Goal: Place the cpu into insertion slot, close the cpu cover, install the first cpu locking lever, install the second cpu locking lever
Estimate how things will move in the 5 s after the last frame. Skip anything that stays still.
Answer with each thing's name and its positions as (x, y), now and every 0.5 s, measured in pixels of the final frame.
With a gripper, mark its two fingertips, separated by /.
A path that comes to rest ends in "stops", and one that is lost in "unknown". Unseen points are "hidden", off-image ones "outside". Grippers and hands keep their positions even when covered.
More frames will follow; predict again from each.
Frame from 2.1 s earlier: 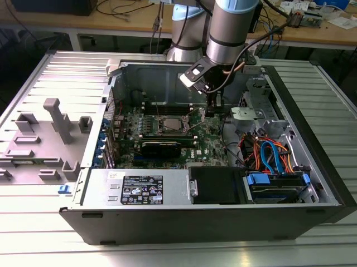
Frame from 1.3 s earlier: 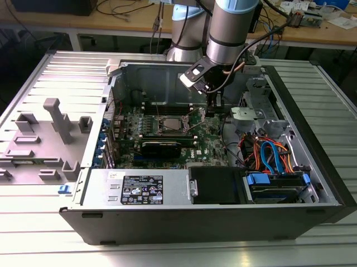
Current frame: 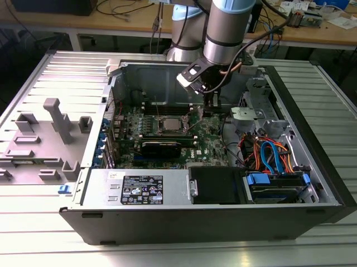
metal CPU cover: (194, 118) (192, 118) (191, 117) (188, 117) (186, 117) (185, 117) (182, 118) (179, 120) (176, 121) (173, 123) (172, 123)
gripper: (206, 116)/(206, 116) (203, 116)/(203, 116) (201, 116)/(201, 115) (197, 115)/(197, 115) (194, 115)/(194, 115) (191, 115)/(191, 115) (190, 115)/(190, 115) (189, 115)/(189, 115) (189, 115)/(189, 115) (189, 115)/(189, 115) (186, 117)/(186, 116)

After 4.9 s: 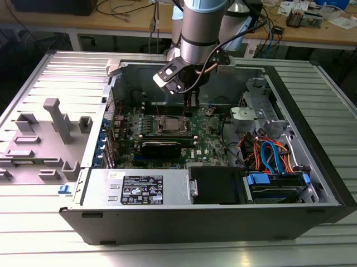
gripper: (187, 116)/(187, 116) (183, 117)/(183, 117) (177, 117)/(177, 117) (172, 118)/(172, 117) (168, 118)/(168, 118) (164, 123)/(164, 123) (165, 121)/(165, 121) (168, 121)/(168, 121) stops

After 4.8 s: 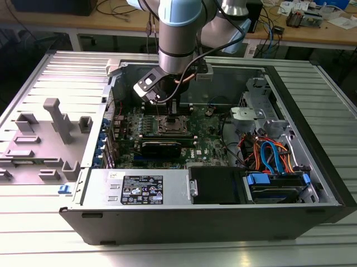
gripper: (171, 121)/(171, 121) (171, 121)/(171, 121) (170, 121)/(170, 121) (170, 120)/(170, 120) (170, 117)/(170, 117) (170, 117)/(170, 116) (170, 117)/(169, 116) (169, 117)/(169, 117) (167, 117)/(166, 117) (165, 117)/(165, 117) (163, 117)/(163, 117)

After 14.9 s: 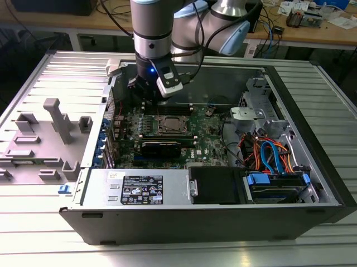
thin metal CPU locking lever: (157, 108) (157, 108) (157, 108) (157, 108) (157, 108) (157, 108) (157, 108) (158, 108) (162, 109) (166, 110) (169, 110)
gripper: (154, 109)/(154, 109) (152, 109)/(151, 109) (151, 108)/(151, 108) (151, 106)/(151, 106) (151, 105)/(151, 105) (151, 103)/(151, 103) (151, 102)/(151, 102) (152, 102)/(152, 102) (156, 102)/(156, 102) (159, 102)/(159, 102) (163, 103)/(162, 103)

